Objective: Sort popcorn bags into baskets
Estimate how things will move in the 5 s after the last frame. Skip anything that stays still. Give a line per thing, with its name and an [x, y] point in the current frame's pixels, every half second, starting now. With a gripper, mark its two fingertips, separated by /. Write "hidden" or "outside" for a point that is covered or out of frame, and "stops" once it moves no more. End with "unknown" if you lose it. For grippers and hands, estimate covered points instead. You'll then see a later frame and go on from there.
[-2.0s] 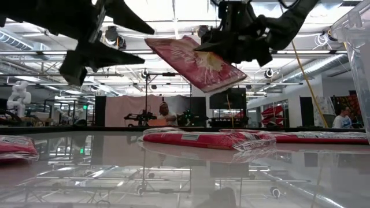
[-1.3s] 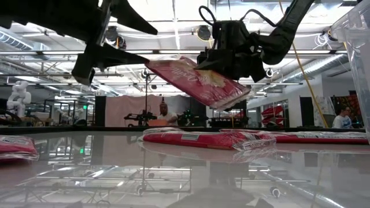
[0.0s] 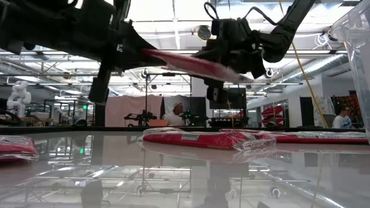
red popcorn bag: [195, 66] [185, 69] [191, 91] [197, 108] [197, 109] [198, 106] [201, 97] [199, 98] [197, 101] [194, 105] [206, 93]
robot's left gripper: [167, 59]/[166, 61] [159, 71]/[159, 73] [173, 90]/[173, 91] [172, 104]/[172, 104] [174, 102]/[174, 103] [173, 102]/[175, 103] [171, 99]/[175, 98] [174, 99]/[174, 99] [170, 108]/[170, 108] stops
robot's right gripper: [190, 58]/[189, 73] [194, 37]/[196, 47] [197, 39]/[201, 44] [204, 89]/[207, 87] [207, 101]/[207, 100] [205, 101]/[205, 101] [213, 85]/[213, 85] [212, 82]/[212, 82] [202, 61]/[204, 65] [195, 91]/[196, 92] [208, 93]/[208, 94]

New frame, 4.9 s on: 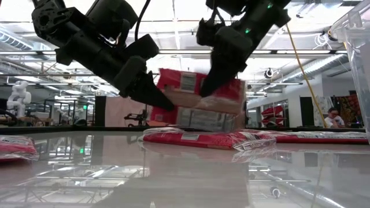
red popcorn bag: [198, 102] [236, 60] [301, 0] hidden hidden hidden hidden hidden hidden hidden hidden
robot's left gripper: [171, 107]/[172, 107] [167, 110]/[171, 110] [166, 112]/[169, 112] [164, 115]/[166, 115] [163, 116]/[165, 116] [163, 116]/[166, 116] [163, 116]/[166, 116] [163, 116]/[166, 116] [163, 117]/[165, 116] [149, 121]/[142, 126] [153, 127]/[147, 132]
robot's right gripper: [201, 95]/[201, 95] [238, 52]/[238, 52] outside outside outside outside outside outside outside/[251, 4] [191, 70]/[192, 71] [175, 82]/[176, 82]

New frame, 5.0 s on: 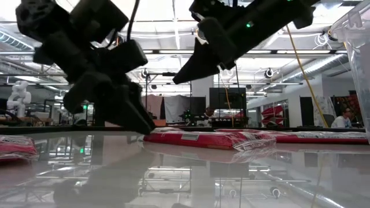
red popcorn bag: [207, 139] [219, 139] [218, 133] [202, 121] [196, 116] [191, 112] [187, 108] [186, 108] [183, 104] [182, 102] [176, 134]
robot's left gripper: [153, 127]/[147, 132] [159, 145]/[155, 151] [162, 131]/[162, 131] [157, 105]/[157, 105] [159, 92]/[159, 92] [158, 78]/[158, 78] [157, 80]/[157, 80] [157, 81]/[157, 81] [161, 74]/[161, 73] [163, 68]/[163, 68] [165, 65]/[165, 65]
robot's right gripper: [175, 82]/[176, 82] [173, 83]/[174, 83] [174, 81]/[175, 81] [176, 81]/[178, 81] [185, 90]/[190, 88] [195, 107]/[200, 100] [193, 107]/[200, 98] [194, 79]/[202, 75] [175, 51]/[186, 52] [167, 79]/[180, 80] [174, 87]/[185, 87]

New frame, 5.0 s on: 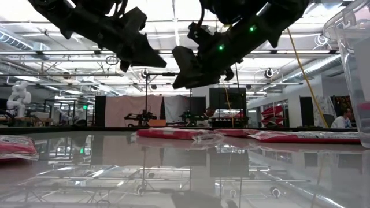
red popcorn bag: [176, 134] [176, 134] [180, 134] [185, 133] [183, 131] [182, 122] [182, 113] [190, 99] [183, 101] [179, 107] [178, 103]
robot's left gripper: [165, 65]/[165, 65] [139, 112]/[139, 113] [146, 136]/[146, 140] [150, 126]/[151, 127] [146, 134]/[148, 139] [154, 126]/[154, 126] [152, 98]/[152, 98] [161, 87]/[161, 87] [162, 85]/[163, 85] [162, 84]/[163, 83] [154, 78]/[160, 78]
robot's right gripper: [174, 87]/[185, 87] [174, 107]/[179, 106] [174, 107]/[178, 107] [173, 105]/[177, 105] [172, 103]/[177, 104] [175, 105]/[180, 105] [182, 90]/[186, 81] [182, 97]/[187, 89] [185, 97]/[188, 93] [184, 99]/[185, 99] [182, 99]/[183, 99]

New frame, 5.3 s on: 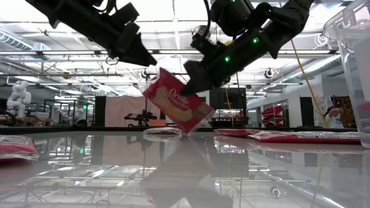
red popcorn bag: [178, 101] [173, 83] [167, 66] [163, 47] [164, 44] [166, 45] [167, 57] [173, 60] [188, 73] [198, 89] [199, 88]
robot's left gripper: [150, 64]/[156, 63] [144, 65]/[149, 64] [132, 54]/[132, 66] [141, 46]/[150, 71] [148, 52]/[155, 73] [154, 53]/[157, 64] [153, 66]/[153, 69] [152, 70]/[152, 73] [169, 78]/[169, 79] [167, 88]/[167, 88] [168, 82]/[167, 82]
robot's right gripper: [182, 93]/[183, 93] [183, 78]/[184, 79] [174, 60]/[174, 61] [173, 39]/[173, 40] [172, 36]/[173, 37] [173, 38]/[174, 39] [169, 44]/[173, 52] [193, 37]/[198, 52] outside/[216, 7] [214, 48]/[212, 52] [215, 81]/[212, 77]

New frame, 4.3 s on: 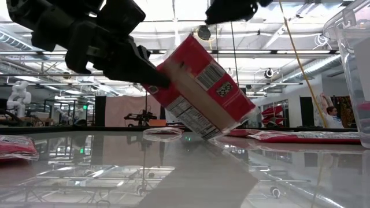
red popcorn bag: [198, 90] [199, 89] [199, 88] [207, 74] [226, 42] [246, 9] hidden hidden hidden hidden hidden
robot's left gripper: [169, 82]/[168, 83] [169, 83]/[169, 83] [169, 79]/[168, 79] [164, 88]/[163, 89] [152, 103]/[151, 103] [134, 121]/[133, 121] [131, 121]/[129, 121] [131, 121]/[129, 121] [133, 118]/[131, 118] stops
robot's right gripper: [206, 16]/[206, 25] [223, 79]/[218, 76] [209, 82]/[206, 80] [210, 86]/[209, 85] [219, 36]/[219, 37] outside outside outside outside outside outside

